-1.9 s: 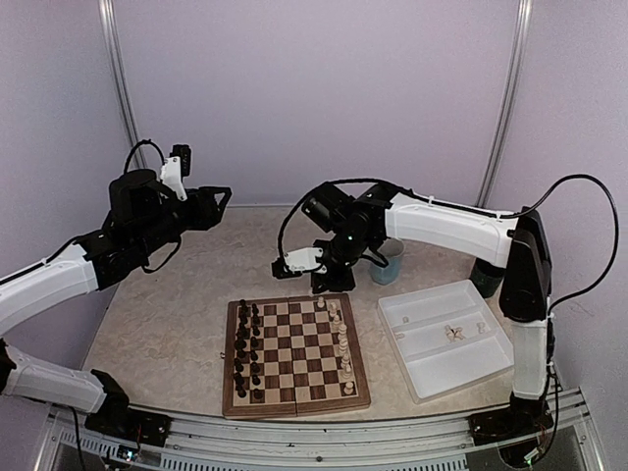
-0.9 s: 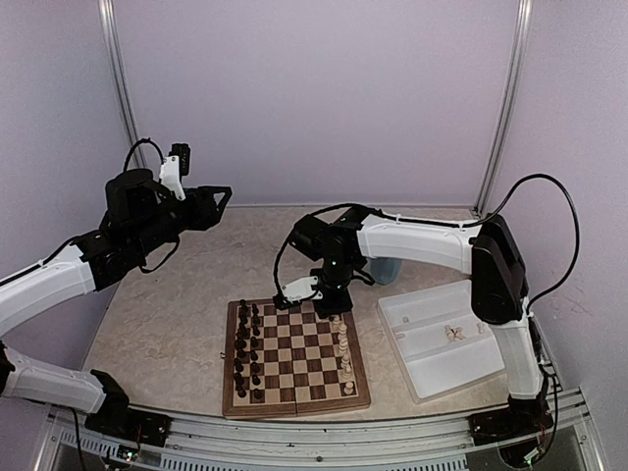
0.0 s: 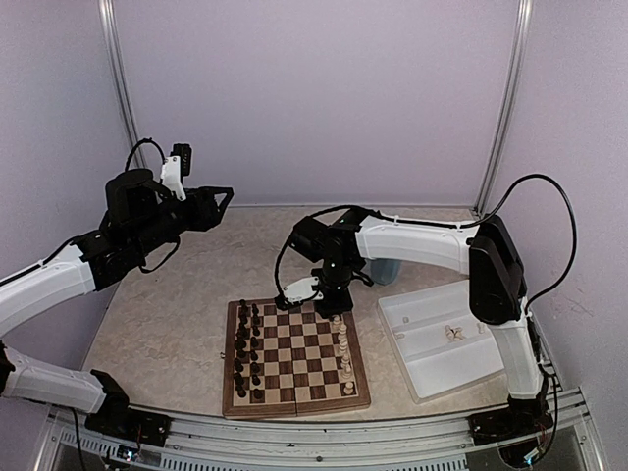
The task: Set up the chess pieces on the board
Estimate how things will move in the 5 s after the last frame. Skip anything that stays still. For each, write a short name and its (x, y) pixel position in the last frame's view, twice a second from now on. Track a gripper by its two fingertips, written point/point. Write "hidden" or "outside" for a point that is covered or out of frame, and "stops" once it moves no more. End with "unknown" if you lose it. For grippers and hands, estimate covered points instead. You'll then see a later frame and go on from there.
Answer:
white pawn: (449, 332) (449, 332) (449, 332) (449, 332) (449, 332) (449, 332) (447, 332) (440, 333) (435, 334) (430, 335) (428, 336)
white pawn: (453, 337) (453, 337) (453, 337) (453, 337) (453, 337) (453, 337) (451, 337) (445, 337) (440, 340) (436, 343) (431, 341)
robot's left gripper: (212, 193)/(231, 191) (212, 193)/(231, 192) (214, 193)/(233, 193) (218, 196)/(236, 195) (276, 216)/(293, 222) (327, 241)/(344, 249) (335, 239)/(352, 247) (331, 230)/(347, 237) (327, 226)/(342, 231) (363, 265)/(375, 272) (362, 271)/(375, 277)
robot's right gripper: (325, 318)/(323, 310) (323, 316)/(321, 308) (320, 315)/(318, 307) (318, 313)/(315, 303) (410, 284)/(410, 277) (448, 310)/(450, 306) (456, 332)/(460, 323) (448, 345)/(452, 337) (442, 342)/(445, 337) (438, 331)/(438, 328) (434, 351)/(437, 342)

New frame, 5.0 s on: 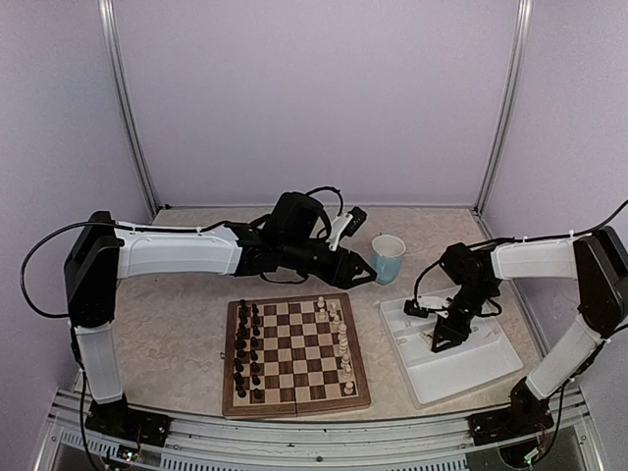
white pawn: (428, 337) (429, 332) (423, 317) (421, 312) (419, 310) (417, 309) (415, 310) hidden hidden hidden hidden
white pawn: (431, 340) (430, 336) (409, 344) (406, 350) stops
robot's left gripper: (362, 271)/(375, 277) (359, 269)/(372, 274) (372, 272)/(384, 277) (402, 300)/(411, 304) (411, 301)/(415, 303) (411, 304)/(414, 305) (398, 307)/(401, 308) (326, 283)/(329, 285) (312, 314)/(316, 317) (320, 323)/(323, 325) (321, 325)/(324, 328)
robot's right gripper: (434, 350)/(436, 342) (438, 341)/(439, 338) (431, 325)/(432, 322) (426, 318)/(427, 314) (424, 315)/(424, 312) (422, 314)/(423, 311) (424, 320)/(425, 317) stops

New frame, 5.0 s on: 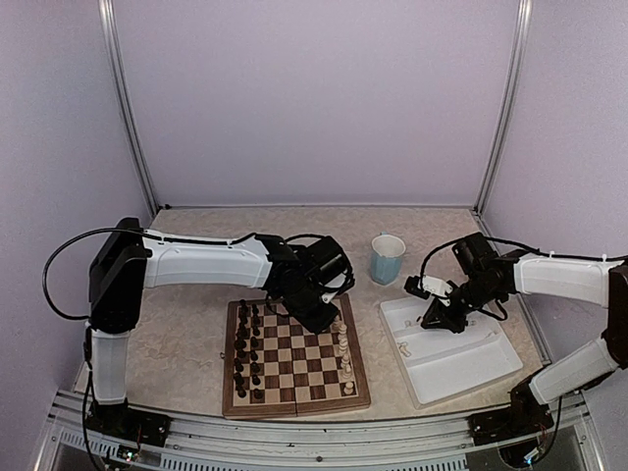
white rook: (420, 320) (420, 321) (413, 301) (394, 288) (380, 276) (379, 277) (380, 274) (382, 260) (387, 206) stops
robot's left gripper: (321, 325)/(324, 328) (320, 324)/(327, 329) (317, 299)/(328, 307) (367, 260)/(379, 261) (375, 269)/(385, 268) (377, 272)/(385, 271) (377, 274)/(382, 272) (372, 258)/(375, 257) (379, 208)/(380, 206) (383, 208)/(385, 206) (385, 208)/(386, 206)
robot's right gripper: (424, 325)/(425, 321) (424, 325)/(425, 322) (420, 315)/(421, 311) (391, 283)/(391, 279) (383, 279)/(383, 275) (383, 280)/(383, 276) (382, 276)/(382, 272) (402, 234)/(405, 225) (401, 210)/(398, 214) (392, 208)/(389, 210) (391, 206)/(389, 209)

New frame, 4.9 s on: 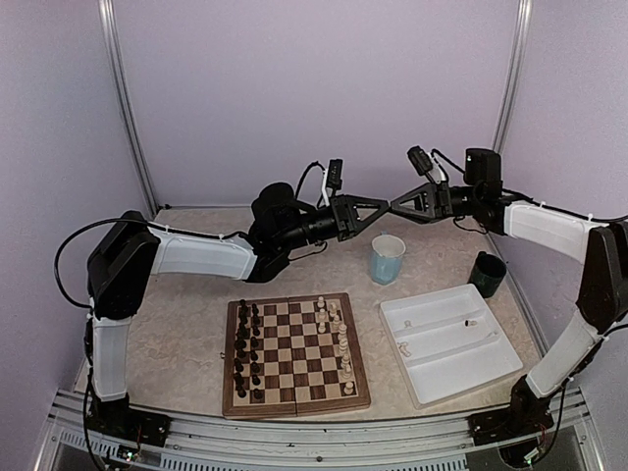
white rook: (390, 205) (390, 206) hidden hidden hidden hidden (332, 305) stops
robot's left gripper: (385, 208)/(386, 206) (385, 210)/(387, 208) (386, 213)/(387, 211) (335, 215)/(346, 211) (265, 207)/(279, 203) (261, 211)/(275, 207) (260, 211)/(275, 207) (260, 214)/(275, 210) (260, 216)/(275, 213) (262, 219)/(276, 215) (277, 214)/(291, 212)
robot's right gripper: (392, 206)/(389, 209) (393, 207)/(390, 209) (393, 207)/(392, 208) (373, 205)/(374, 204) (332, 273)/(334, 270) (332, 295)/(332, 292) (332, 303)/(333, 299) (333, 306)/(334, 300) (334, 307)/(336, 298) (333, 298)/(334, 289) (368, 275)/(371, 266)

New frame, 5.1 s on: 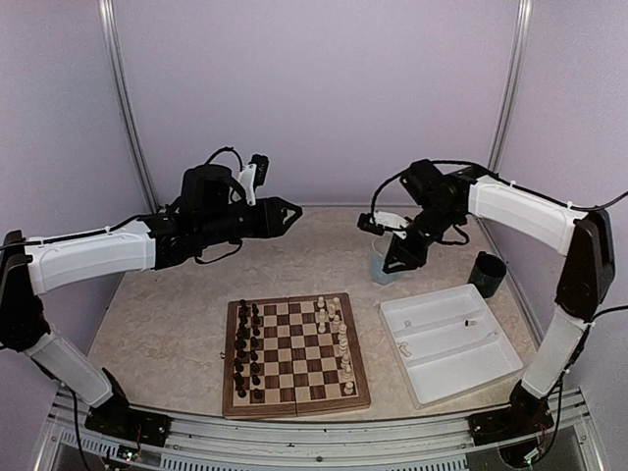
white pawn: (405, 351) (405, 351) (405, 351) hidden hidden hidden hidden hidden (394, 329) (394, 327) (403, 322)
robot's left gripper: (286, 213)/(300, 212) (304, 202)/(342, 212) (316, 202)/(348, 209) (306, 205)/(336, 208) (305, 211)/(334, 213) (305, 211)/(333, 213) (304, 217)/(333, 217) (309, 222)/(336, 223) (310, 223)/(337, 224) (312, 224)/(338, 225) (337, 250)/(355, 251)
robot's right gripper: (385, 271)/(388, 263) (466, 315)/(469, 308) (422, 339)/(422, 332) (405, 358)/(405, 351) (407, 348)/(408, 343) (400, 351)/(403, 341) (395, 350)/(400, 338) (396, 340)/(401, 329) (403, 336)/(407, 328) (399, 332)/(400, 329) (408, 325)/(409, 322)

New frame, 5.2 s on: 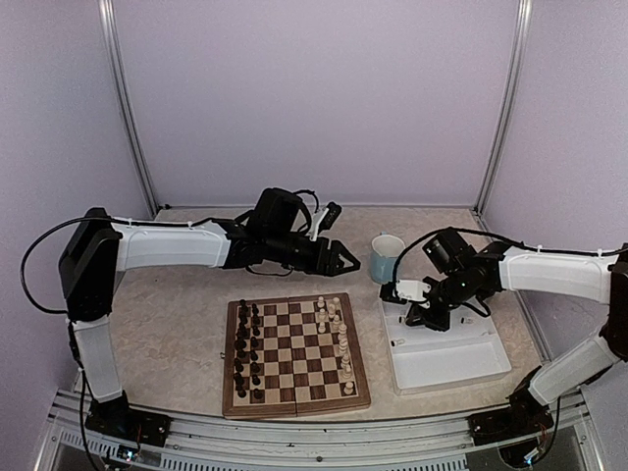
white pawn: (403, 320) (392, 300) (380, 281) (380, 280) (378, 277) (376, 257) (375, 226) (382, 226) (383, 230) (368, 235) (343, 243)
robot's left gripper: (343, 266)/(359, 266) (365, 286)/(377, 286) (373, 283)/(380, 282) (377, 280)/(379, 279) (376, 278)/(378, 277) (366, 260)/(369, 259) (368, 226)/(371, 226) (376, 228)/(379, 227) (380, 231)/(383, 231) (379, 230)/(384, 230) (309, 188)/(329, 192)
robot's right gripper: (409, 323)/(409, 319) (390, 280)/(390, 277) (382, 284)/(382, 281) (382, 284)/(382, 281) (381, 282)/(381, 279) (392, 245)/(397, 231) (399, 233)/(394, 240) (389, 232)/(384, 238) (387, 230)/(383, 234) (384, 230)/(383, 232) (351, 238)/(352, 236)

